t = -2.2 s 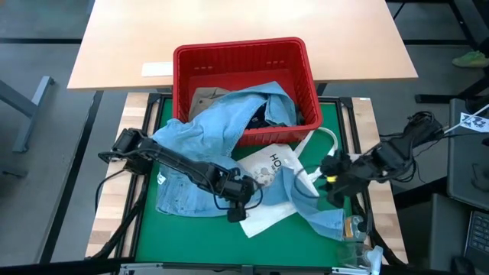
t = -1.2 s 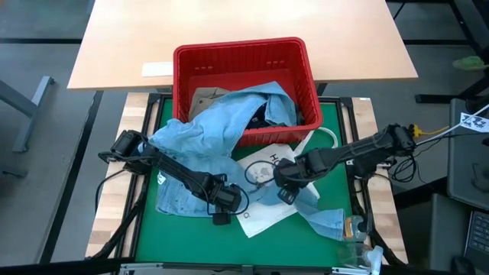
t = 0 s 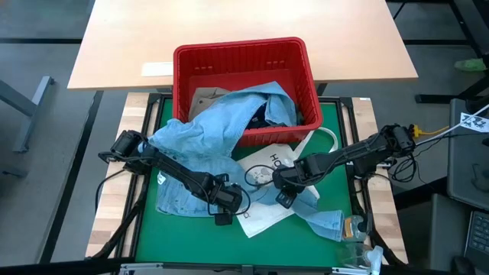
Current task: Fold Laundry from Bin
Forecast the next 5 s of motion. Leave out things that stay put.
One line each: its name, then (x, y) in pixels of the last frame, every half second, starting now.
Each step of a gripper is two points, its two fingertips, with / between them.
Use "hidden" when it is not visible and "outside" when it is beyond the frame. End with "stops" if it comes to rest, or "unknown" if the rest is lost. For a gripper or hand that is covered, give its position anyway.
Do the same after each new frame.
robot's left gripper: (231, 200)/(232, 206) (217, 204)/(217, 209) (210, 208)/(210, 213) (205, 210)/(206, 215) (206, 210)/(206, 215) (206, 209)/(207, 214) (207, 209)/(207, 214) (207, 209)/(208, 214) (207, 209)/(208, 214) (198, 214)/(199, 219) (189, 217)/(190, 222)
robot's right gripper: (286, 196)/(288, 193) (291, 206)/(291, 206) (314, 246)/(314, 246) (308, 243)/(307, 240) (315, 244)/(313, 235) (314, 234)/(313, 225) (318, 238)/(316, 230) (318, 243)/(315, 234) (317, 238)/(316, 236) (312, 197)/(312, 196) (318, 174)/(318, 174)

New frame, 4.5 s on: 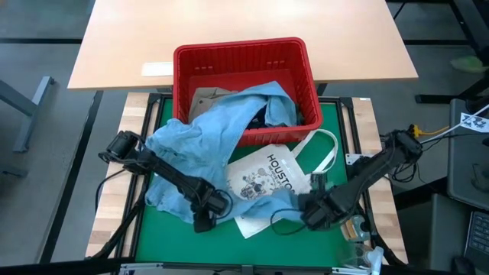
robot's left gripper: (198, 214)/(199, 219) (189, 217)/(190, 222) (184, 218)/(185, 223) (185, 217)/(186, 222) (187, 217)/(188, 223) (194, 215)/(196, 221) (221, 208)/(222, 214) (222, 203)/(224, 209) (216, 207)/(217, 213) (203, 206)/(205, 212) (193, 213)/(195, 218)
robot's right gripper: (312, 197)/(312, 196) (318, 174)/(318, 174) (336, 185)/(336, 185) (341, 195)/(341, 194) (342, 200)/(343, 192) (344, 193)/(344, 185) (305, 200)/(304, 192) (288, 204)/(286, 197) (288, 199)/(288, 198) (295, 187)/(295, 186) (311, 176)/(311, 176)

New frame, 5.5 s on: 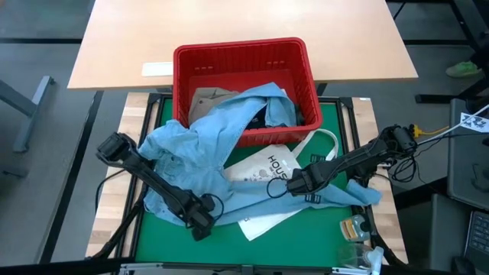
white printed tote bag: (271, 189) (271, 189) (271, 189) (271, 188) (271, 189) (270, 190) (270, 190) (270, 192) (267, 198) stops
robot's left gripper: (197, 217)/(199, 223) (207, 216)/(209, 222) (230, 192)/(232, 197) (226, 175)/(228, 180) (221, 168)/(223, 173) (220, 168)/(222, 173) (225, 191)/(227, 196) (216, 208)/(217, 214) (204, 226)/(205, 231) (215, 217)/(217, 223) (243, 187)/(245, 192)
robot's right gripper: (314, 180)/(315, 178) (318, 180)/(318, 172) (312, 179)/(313, 170) (301, 201)/(300, 191) (305, 211)/(305, 202) (304, 214)/(303, 205) (301, 208)/(301, 199) (305, 205)/(305, 196) (307, 206)/(307, 196) (313, 197)/(313, 187) (339, 193)/(341, 184)

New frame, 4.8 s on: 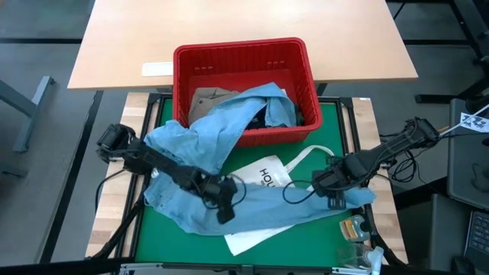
robot's left gripper: (233, 201)/(235, 206) (247, 172)/(249, 177) (248, 167)/(250, 172) (248, 166)/(250, 171) (248, 167)/(250, 171) (248, 168)/(249, 173) (248, 169)/(249, 174) (248, 168)/(250, 173) (252, 169)/(253, 174) (255, 169)/(256, 174) (256, 170)/(256, 175)
robot's right gripper: (331, 193)/(330, 184) (343, 191)/(348, 183) (352, 190)/(358, 184) (358, 194)/(363, 187) (353, 193)/(359, 186) (353, 194)/(359, 187) (352, 195)/(358, 189) (356, 189)/(357, 188) (343, 184)/(343, 184) (316, 183)/(316, 183) (285, 192)/(286, 192)

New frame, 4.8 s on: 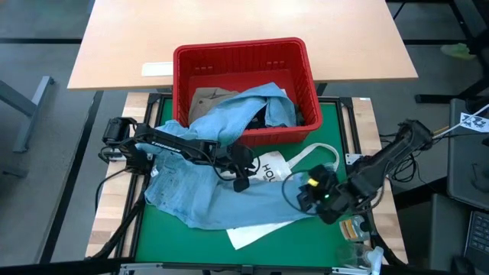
robot's left gripper: (256, 169)/(256, 174) (247, 165)/(247, 171) (231, 166)/(231, 172) (227, 174)/(226, 180) (223, 178)/(222, 184) (224, 181)/(225, 187) (245, 185)/(247, 190) (246, 193)/(249, 199) (250, 193)/(254, 198) (251, 196)/(252, 198) (251, 199)/(251, 199)
robot's right gripper: (298, 189)/(299, 188) (267, 199)/(268, 198) (250, 192)/(250, 192) (235, 192)/(235, 191) (233, 193)/(235, 186) (257, 193)/(256, 181) (285, 194)/(284, 183) (287, 199)/(284, 188) (283, 201)/(280, 190) (280, 200)/(277, 189) (278, 196)/(277, 194)

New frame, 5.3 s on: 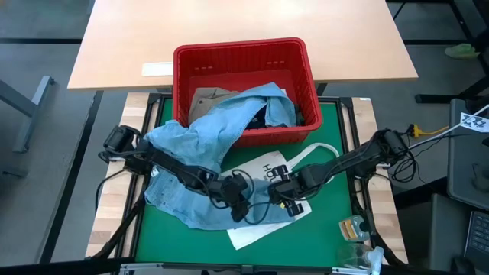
robot's left gripper: (249, 206)/(249, 206) (235, 222)/(235, 222) (221, 224)/(222, 226) (209, 238)/(210, 243) (218, 247)/(219, 252) (250, 214)/(251, 219) (267, 205)/(268, 210) (261, 211)/(261, 216) stops
robot's right gripper: (279, 195)/(279, 194) (281, 186)/(281, 186) (281, 188)/(281, 188) (281, 189)/(281, 188) (281, 189)/(281, 188) (280, 189)/(280, 188) (277, 187)/(277, 186) (275, 177)/(275, 177) (275, 176)/(275, 175) (292, 180)/(291, 170) (289, 192)/(287, 185)

